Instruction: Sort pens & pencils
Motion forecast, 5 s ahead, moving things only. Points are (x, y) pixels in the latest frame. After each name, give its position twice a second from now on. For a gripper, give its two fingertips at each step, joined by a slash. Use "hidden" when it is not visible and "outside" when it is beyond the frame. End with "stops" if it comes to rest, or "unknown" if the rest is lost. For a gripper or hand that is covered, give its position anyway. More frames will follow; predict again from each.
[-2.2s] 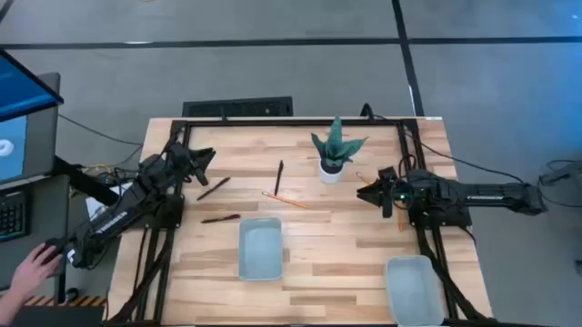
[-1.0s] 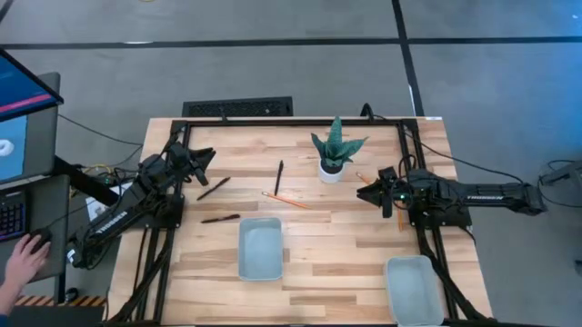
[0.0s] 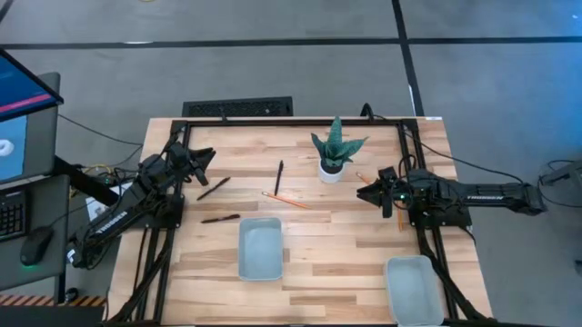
robot's right gripper: (356, 196)/(356, 191) (356, 196)/(356, 191) (356, 196)/(356, 191) (356, 196)/(356, 191) (356, 196)/(356, 191) (356, 196)/(356, 191) (357, 182)/(358, 180) (357, 180)/(358, 178) (357, 176)/(361, 173) (360, 170)/(363, 166) (371, 161)/(375, 155)

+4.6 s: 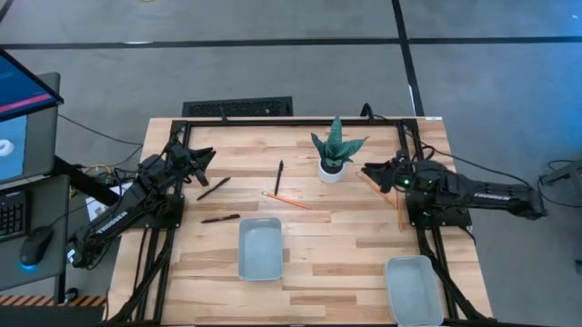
robot's right gripper: (361, 168)/(365, 164) (373, 158)/(377, 152) (379, 147)/(386, 134) (388, 154)/(395, 140) (389, 184)/(394, 170) (390, 216)/(391, 199) (402, 238)/(405, 220) (403, 248)/(405, 230) (396, 266)/(395, 247) (392, 274)/(391, 257) (389, 269)/(388, 259)

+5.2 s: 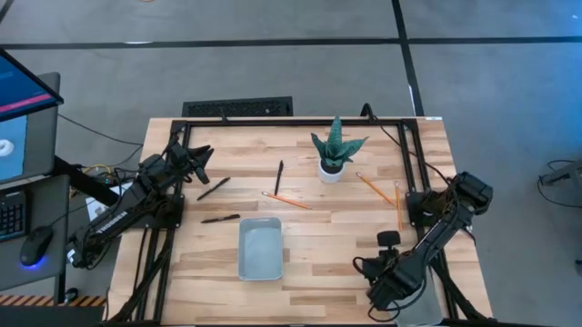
light blue tray: (414, 291) (413, 291) (413, 290) (405, 289) (370, 286) (334, 282) (324, 288) (321, 294) (316, 294) stops
robot's left gripper: (210, 147)/(213, 149) (210, 147)/(213, 149) (210, 147)/(213, 149) (210, 147)/(213, 149) (210, 147)/(213, 149) (210, 147)/(213, 150) (210, 147)/(213, 150) (210, 147)/(213, 150) (211, 147)/(213, 150) (211, 147)/(213, 150) (219, 157)/(220, 160)
robot's right gripper: (388, 266)/(387, 261) (384, 263)/(384, 260) (384, 263)/(383, 260) (380, 260)/(380, 257) (356, 250)/(356, 248) (319, 239)/(319, 238) (318, 256)/(318, 253) (309, 261)/(309, 258) (300, 261)/(300, 257) (299, 249)/(301, 238) (320, 212)/(322, 198)

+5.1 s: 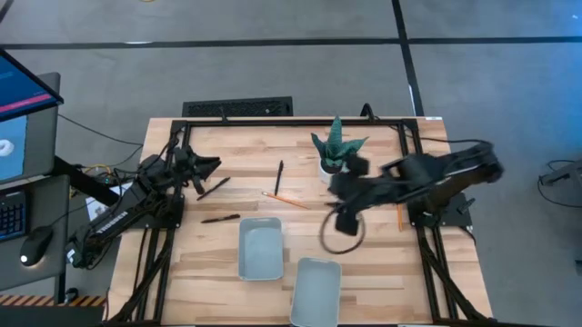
robot's left gripper: (219, 158)/(220, 161) (219, 157)/(220, 160) (218, 155)/(219, 157) (218, 155)/(220, 160) (221, 163)/(222, 168) (214, 159)/(214, 166) (237, 168)/(238, 177) (246, 186)/(246, 198) (250, 207)/(249, 218) (250, 213)/(249, 224) (251, 215)/(251, 220)
robot's right gripper: (329, 203)/(331, 188) (348, 196)/(352, 185) (352, 204)/(356, 194) (352, 200)/(356, 190) (352, 200)/(356, 191) (351, 192)/(357, 184) stops

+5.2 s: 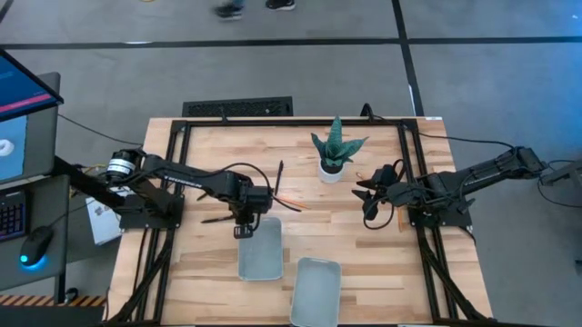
light blue tray: (260, 249) (260, 251) (260, 253) (266, 257) (267, 270) (269, 289) (271, 296) (271, 296) (270, 296) (268, 294) (267, 289)
robot's left gripper: (251, 216)/(251, 219) (251, 218)/(251, 218) (251, 224)/(251, 224) (257, 226)/(257, 226) (256, 238)/(256, 238) (259, 254)/(259, 254) (267, 262)/(267, 262) (266, 261)/(266, 261) (265, 261)/(265, 263) (262, 260)/(263, 268) (257, 245)/(258, 253)

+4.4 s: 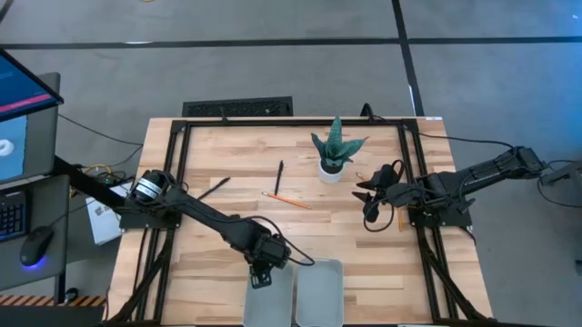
light blue tray: (268, 295) (268, 290) (267, 285) stops
robot's left gripper: (262, 261)/(263, 268) (259, 252)/(260, 261) (260, 223)/(262, 232) (259, 191)/(262, 200) (245, 166)/(248, 175) (231, 159)/(235, 166) (233, 158)/(237, 164) (228, 162)/(231, 168) (223, 164)/(226, 170) stops
robot's right gripper: (352, 193)/(356, 184) (352, 193)/(356, 184) (352, 193)/(356, 184) (352, 192)/(356, 185) (348, 190)/(352, 183) (348, 176)/(353, 170) (364, 165)/(371, 159) (373, 174)/(381, 169) (372, 183)/(381, 176) (377, 178)/(388, 170) (379, 180)/(389, 171)

